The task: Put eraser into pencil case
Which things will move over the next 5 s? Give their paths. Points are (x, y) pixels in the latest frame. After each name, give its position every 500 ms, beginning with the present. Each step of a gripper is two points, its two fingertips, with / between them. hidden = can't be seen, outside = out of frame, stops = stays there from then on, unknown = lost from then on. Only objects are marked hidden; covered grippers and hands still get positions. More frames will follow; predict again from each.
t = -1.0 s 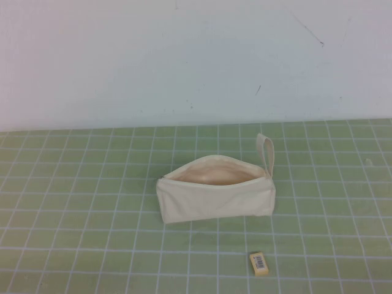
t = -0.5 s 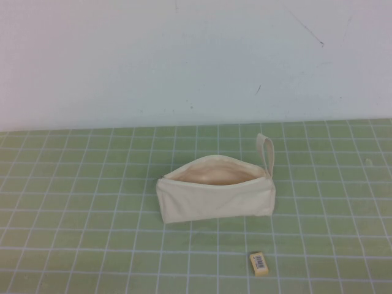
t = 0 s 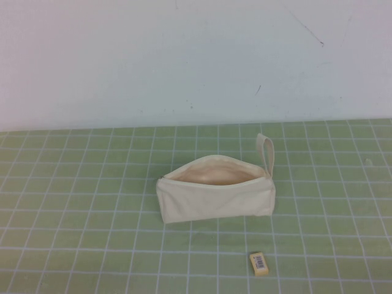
small yellow eraser: (259, 264) (259, 264) (259, 264) (259, 264) (259, 264) (259, 264) (255, 258) (247, 249) (239, 239) (211, 179) hidden
robot's right gripper: outside outside outside outside outside (274, 261)/(276, 259) (252, 269)/(273, 253) (255, 273)/(266, 264) (244, 250)/(253, 242) (208, 168)/(217, 160) (203, 155)/(214, 145)

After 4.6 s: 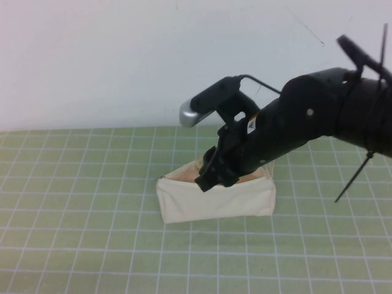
robot's right gripper: (206, 175)/(217, 165) (211, 141)/(216, 136) (330, 135)/(330, 135) outside outside outside outside outside stops

